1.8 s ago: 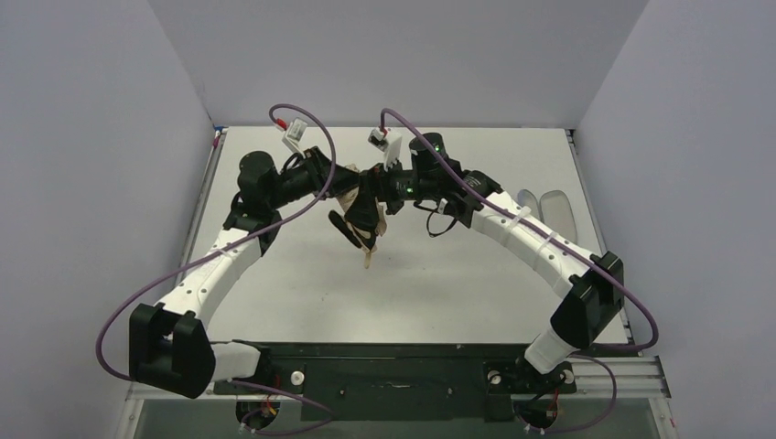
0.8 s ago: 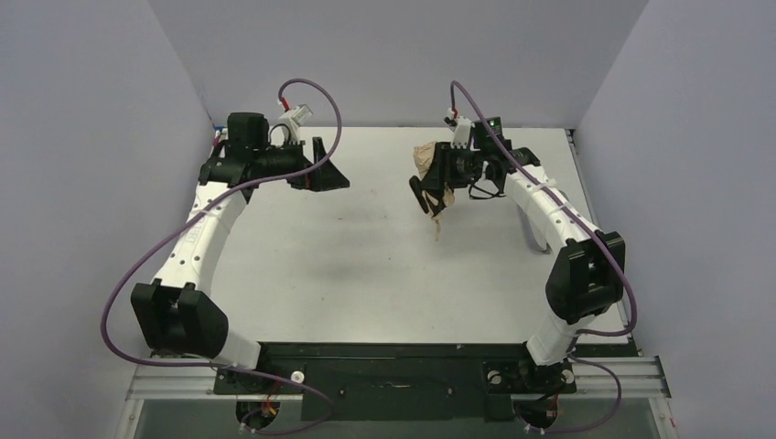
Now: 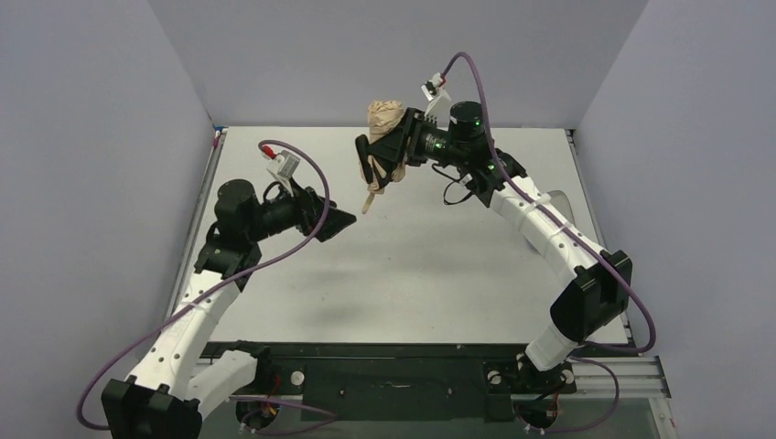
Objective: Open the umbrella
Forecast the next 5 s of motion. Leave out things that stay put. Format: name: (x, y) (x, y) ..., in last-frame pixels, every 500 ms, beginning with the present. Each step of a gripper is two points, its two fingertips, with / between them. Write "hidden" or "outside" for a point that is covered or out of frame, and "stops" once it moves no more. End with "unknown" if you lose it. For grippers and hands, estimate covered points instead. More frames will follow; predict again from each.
beige and black folding umbrella: (382, 147) (372, 144) (367, 149) (375, 140) (385, 131) (387, 139) (388, 148) (398, 138) (405, 129) (406, 127) (392, 158)
robot's left gripper: (337, 204)/(356, 216) (353, 200)/(370, 216) (350, 200)/(365, 218) (367, 222)/(367, 222) (354, 238)/(364, 257) (344, 180)/(361, 192) (374, 199)/(388, 207) (382, 227)/(386, 230) (374, 263)/(379, 268) (371, 261)/(383, 273) (329, 171)/(344, 185)
robot's right gripper: (371, 147)/(377, 149) (358, 143)/(363, 144) (354, 158)/(358, 159) (361, 146)/(365, 147) (370, 120)/(373, 121) (374, 144)/(381, 144) (374, 147)/(381, 147) (380, 141)/(388, 142) (398, 106)/(405, 107) (396, 106)/(403, 108) (376, 150)/(382, 146)

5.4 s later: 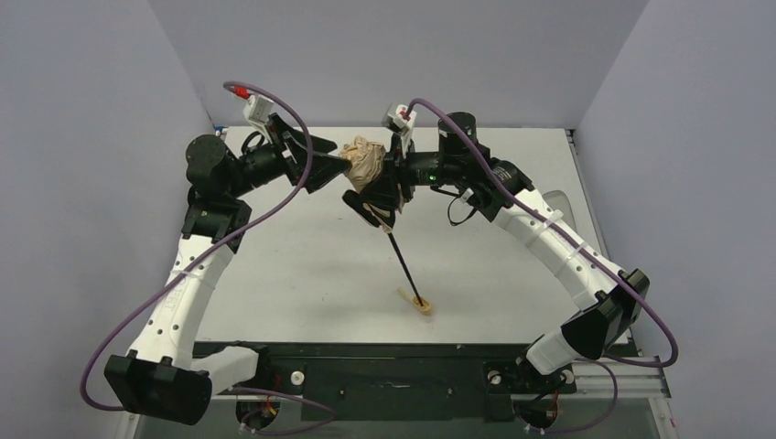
beige and black folding umbrella: (376, 194) (375, 198) (366, 189) (363, 183) (363, 178) (374, 198) (394, 237) (401, 249) stops
robot's left gripper: (337, 145)/(350, 161) (357, 163)/(363, 169) (338, 148)/(339, 151) (340, 151)/(341, 155) (335, 142)/(336, 146) (304, 157)/(321, 186) (354, 204)/(356, 218) (378, 241)/(378, 249) (379, 244)/(379, 248) (379, 246)/(379, 246) (372, 234)/(372, 234)
robot's right gripper: (359, 194)/(364, 185) (360, 203)/(364, 192) (368, 191)/(377, 176) (358, 193)/(363, 181) (354, 197)/(356, 193) (394, 214)/(397, 206) (412, 254)/(411, 244) (409, 258)/(408, 248) (408, 258)/(407, 248) (408, 257)/(407, 246) (406, 252)/(405, 241)

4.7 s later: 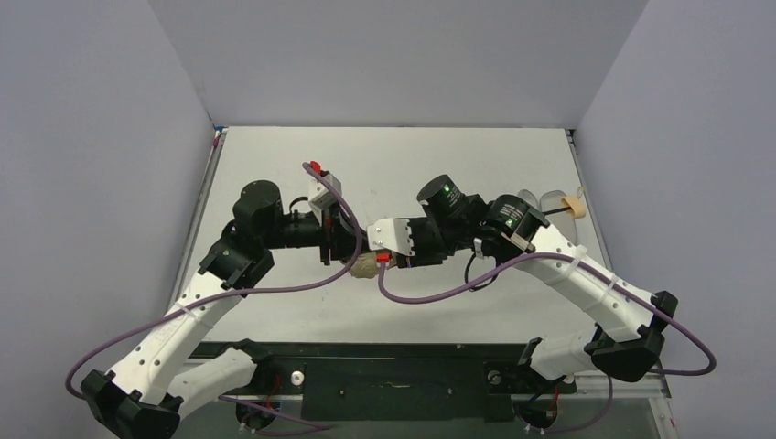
beige and black folding umbrella: (403, 252) (394, 255) (399, 255) (403, 256) (404, 255) (405, 256) (407, 254) (402, 248) (400, 227) (402, 197) (392, 215)
robot's left gripper: (378, 244)/(378, 244) (366, 221)/(366, 221) (354, 222)/(359, 238) (377, 240)/(379, 253) (383, 248)/(383, 250) (384, 247)/(385, 250) (386, 247)/(386, 247) (372, 227)/(372, 227) (345, 215)/(354, 221) (301, 178)/(324, 202) (366, 193)/(372, 237)
robot's right gripper: (408, 255)/(407, 244) (405, 258)/(403, 247) (409, 257)/(408, 246) (408, 260)/(407, 249) (411, 259)/(410, 247) (412, 260)/(411, 249) (414, 261)/(413, 250) (403, 256)/(402, 245) (413, 229)/(414, 218) (414, 207)/(418, 200) (395, 232)/(398, 225)

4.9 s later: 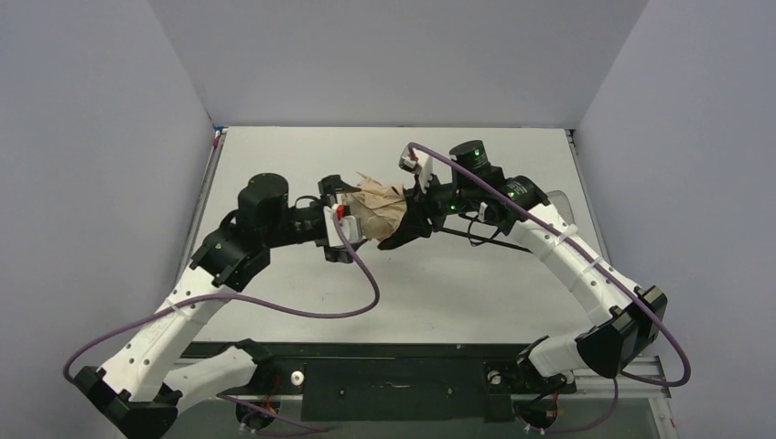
beige and black folding umbrella: (392, 213) (395, 228) (392, 242) (356, 196) (355, 167) (376, 170) (392, 171) (418, 170) (442, 169) (418, 182) (409, 202)
robot's left gripper: (360, 192)/(368, 237) (379, 211)/(380, 246) (371, 230)/(373, 239) (333, 215)/(339, 220) (351, 162)/(356, 166) (382, 185)/(386, 192) (316, 169)/(338, 184) (290, 188)/(315, 198) (290, 184)/(315, 198) (317, 184)/(339, 212) (371, 190)/(386, 221)
robot's right gripper: (397, 229)/(400, 222) (390, 245)/(393, 237) (390, 225)/(399, 207) (417, 108)/(443, 88) (416, 96)/(441, 92) (389, 86)/(393, 85) (410, 99)/(411, 99) (404, 140)/(404, 139) (440, 100)/(441, 99) (424, 108)/(425, 108) (396, 131)/(397, 130)

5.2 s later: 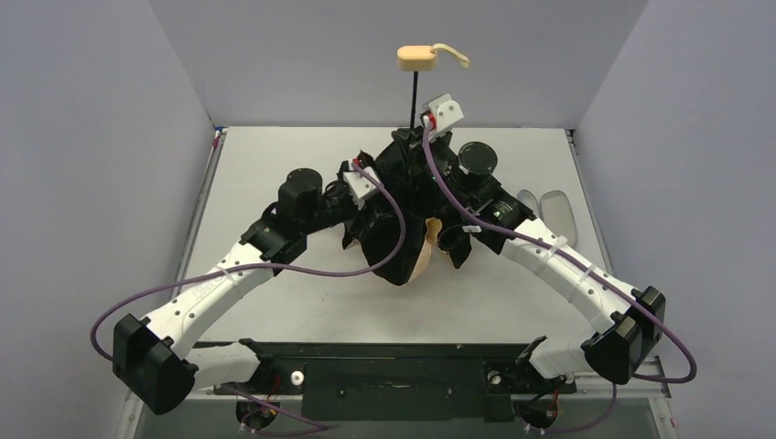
beige and black folding umbrella: (406, 209) (407, 213) (407, 213) (391, 220) (378, 222) stops
robot's left gripper: (375, 188)/(391, 213) (372, 172)/(384, 185) (372, 181)/(380, 191) (336, 209)/(345, 220) (308, 215)/(324, 226) (313, 184)/(334, 193) (265, 163)/(298, 173) (315, 161)/(341, 186) (374, 174)/(386, 194) (384, 176)/(389, 183) (389, 180)/(392, 184)
robot's right gripper: (394, 131)/(395, 131) (395, 139)/(396, 138) (398, 136)/(399, 136) (404, 127)/(405, 127) (375, 162)/(376, 162) (402, 139)/(403, 139) (389, 123)/(389, 122) (395, 123)/(395, 123) (374, 136)/(375, 135) stops

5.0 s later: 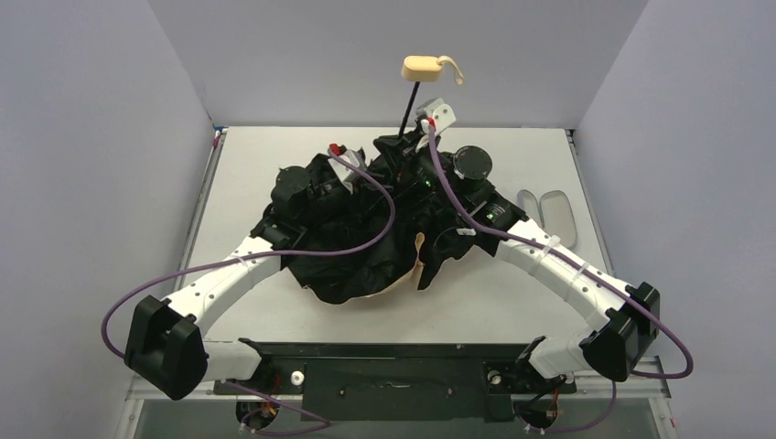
beige and black folding umbrella: (376, 227) (368, 218) (360, 210) (351, 202) (342, 189) (335, 198) (347, 213) (349, 217) (350, 222) (347, 222) (347, 216)
robot's left gripper: (388, 180)/(391, 184) (386, 180)/(388, 185) (377, 178)/(380, 182) (355, 178)/(368, 197) (335, 171)/(355, 200) (363, 168)/(385, 199) (354, 191)/(373, 222) (366, 158)/(383, 182) (385, 167)/(388, 171) (378, 177)/(381, 181) (357, 152)/(379, 178)
robot's right gripper: (378, 137)/(378, 137) (381, 133)/(381, 133) (380, 132)/(380, 132) (383, 121)/(383, 121) (383, 116)/(383, 116) (368, 127)/(368, 126) (377, 130)/(377, 129) (382, 122)/(383, 121) (380, 125)/(380, 124) (380, 122)/(381, 121) (384, 114)/(384, 114)

